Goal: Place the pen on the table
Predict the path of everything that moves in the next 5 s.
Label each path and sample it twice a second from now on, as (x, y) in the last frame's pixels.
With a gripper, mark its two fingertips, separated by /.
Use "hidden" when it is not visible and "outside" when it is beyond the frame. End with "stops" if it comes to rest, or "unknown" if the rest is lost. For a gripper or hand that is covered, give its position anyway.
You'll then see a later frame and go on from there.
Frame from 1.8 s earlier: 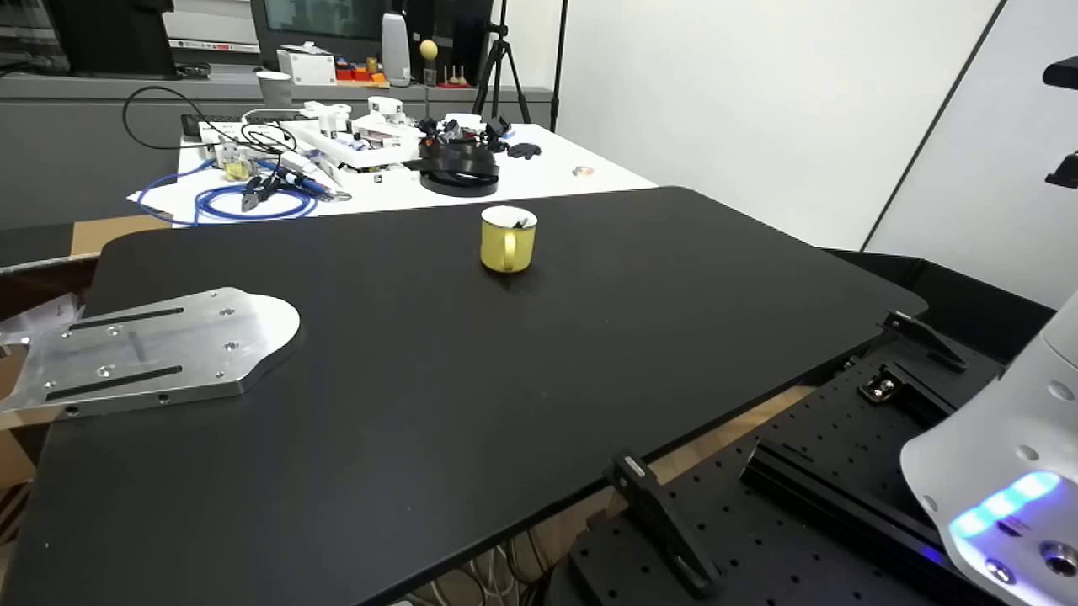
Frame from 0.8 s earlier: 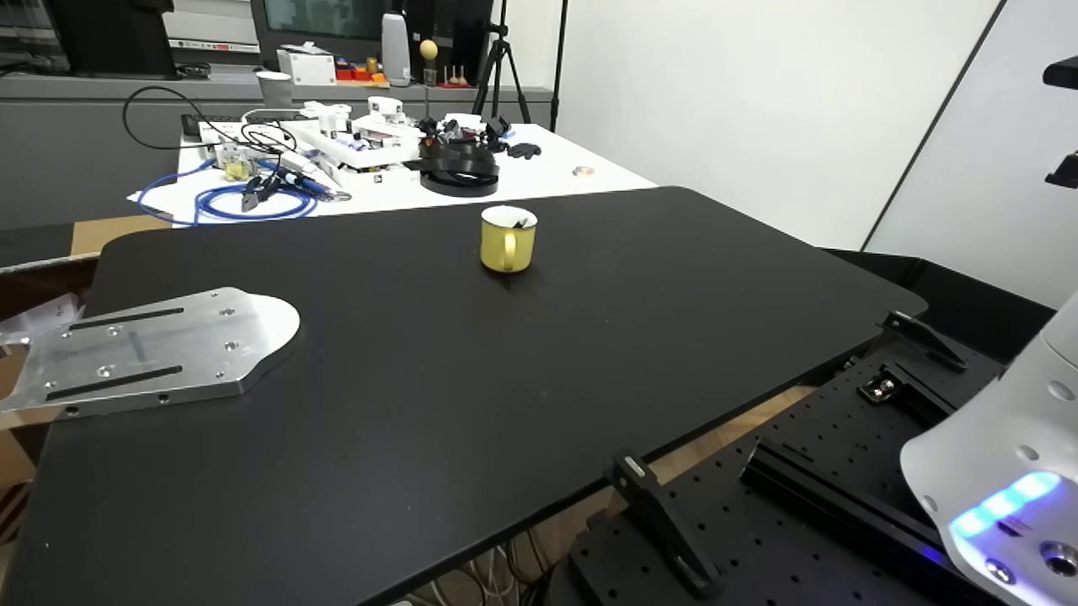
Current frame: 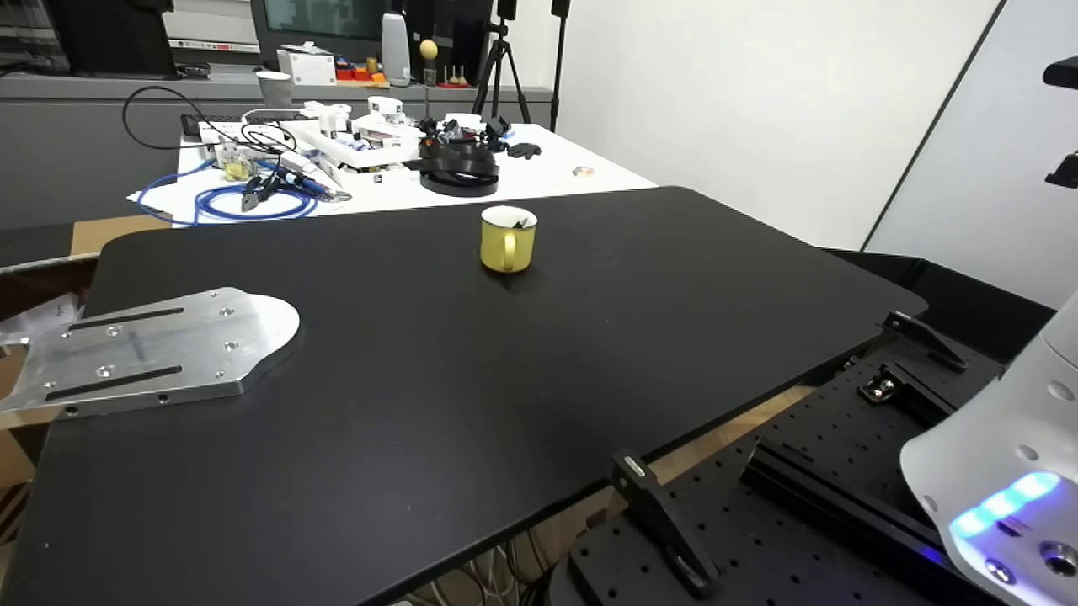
black and white pen: (510, 239) (510, 239) (510, 239) (510, 239) (510, 239) (510, 239) (509, 239) (508, 240) (507, 241) (509, 241) (520, 216)
gripper: (555, 15)/(507, 17) (534, 71)/(492, 82) (535, 129)/(496, 145) (537, 156)/(499, 174) (538, 161)/(500, 179) (532, 183)/(496, 201) (541, 195)/(506, 214) (542, 206)/(510, 224) (527, 216)/(513, 224) (527, 218)/(522, 220) (538, 198)/(533, 199)

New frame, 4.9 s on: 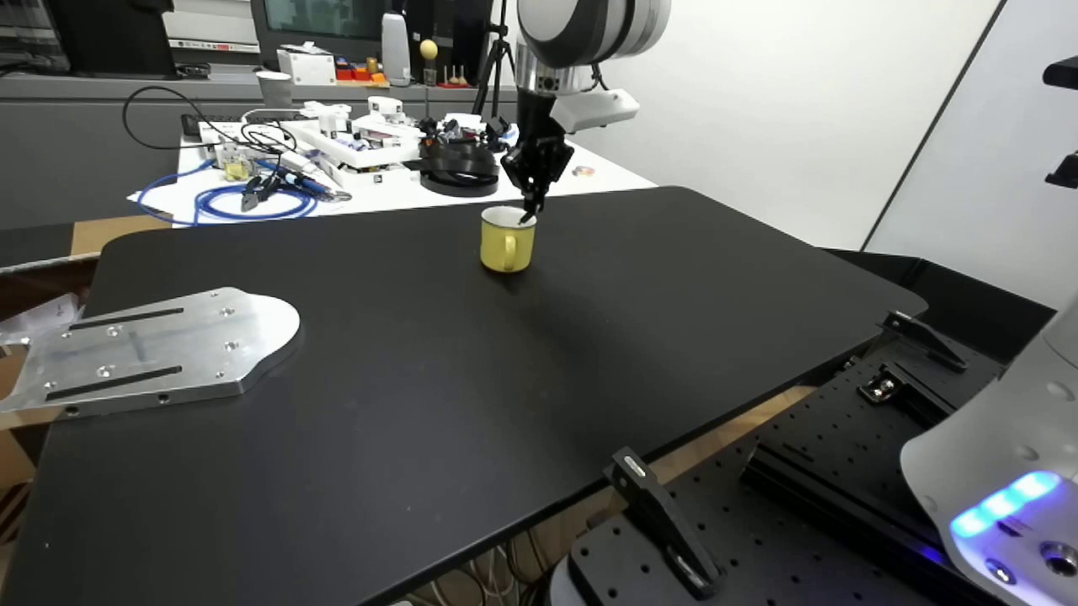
black and white pen: (517, 229) (531, 183) (556, 168) (576, 211) (581, 253) (591, 265) (595, 287) (597, 302) stops
gripper: (535, 208)/(530, 210) (547, 161)/(542, 163) (575, 145)/(570, 146) (596, 193)/(591, 194) (601, 236)/(596, 238) (609, 251)/(605, 253) (617, 287)/(612, 289) (620, 317)/(615, 319) (628, 308)/(609, 316) (635, 281)/(595, 295) (627, 279)/(586, 295)

